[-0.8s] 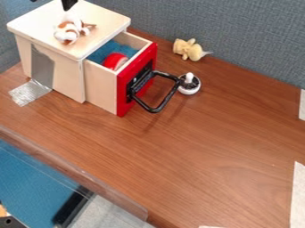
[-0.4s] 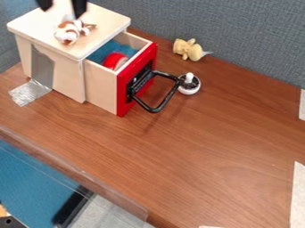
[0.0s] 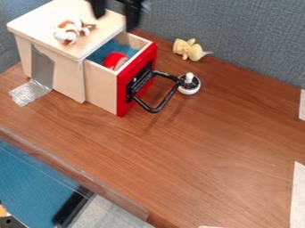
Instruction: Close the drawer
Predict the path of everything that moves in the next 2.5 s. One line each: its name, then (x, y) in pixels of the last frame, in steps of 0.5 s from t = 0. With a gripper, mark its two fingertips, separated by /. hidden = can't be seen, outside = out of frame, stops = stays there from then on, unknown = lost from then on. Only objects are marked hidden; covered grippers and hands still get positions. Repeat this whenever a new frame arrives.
wooden drawer with red front: (119, 71) (119, 71) (119, 71) (119, 71) (111, 68) (93, 60)
black robot gripper: (99, 18)/(129, 31) (144, 54)/(170, 76) (152, 74)/(176, 97) (150, 91)/(173, 113) (147, 98)/(159, 109) (128, 90)/(135, 95)

